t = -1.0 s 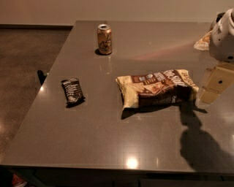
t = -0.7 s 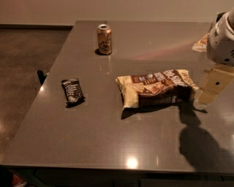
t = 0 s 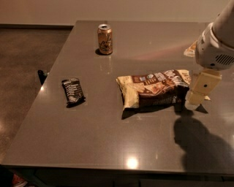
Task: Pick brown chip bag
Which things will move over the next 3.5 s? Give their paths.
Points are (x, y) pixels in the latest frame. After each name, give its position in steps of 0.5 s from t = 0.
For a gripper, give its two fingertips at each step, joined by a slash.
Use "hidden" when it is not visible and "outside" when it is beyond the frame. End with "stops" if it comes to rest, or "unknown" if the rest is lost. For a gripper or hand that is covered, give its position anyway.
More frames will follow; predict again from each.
brown chip bag: (159, 89) (159, 89) (159, 89) (159, 88) (160, 86) (161, 83) (165, 74) (169, 68)
robot gripper: (190, 107)/(185, 54) (180, 107)/(176, 60) (176, 106)/(173, 65) (174, 101)/(172, 70) (173, 91)/(173, 73) (173, 81)/(174, 71) (175, 67)/(177, 57) (178, 57)/(178, 47)

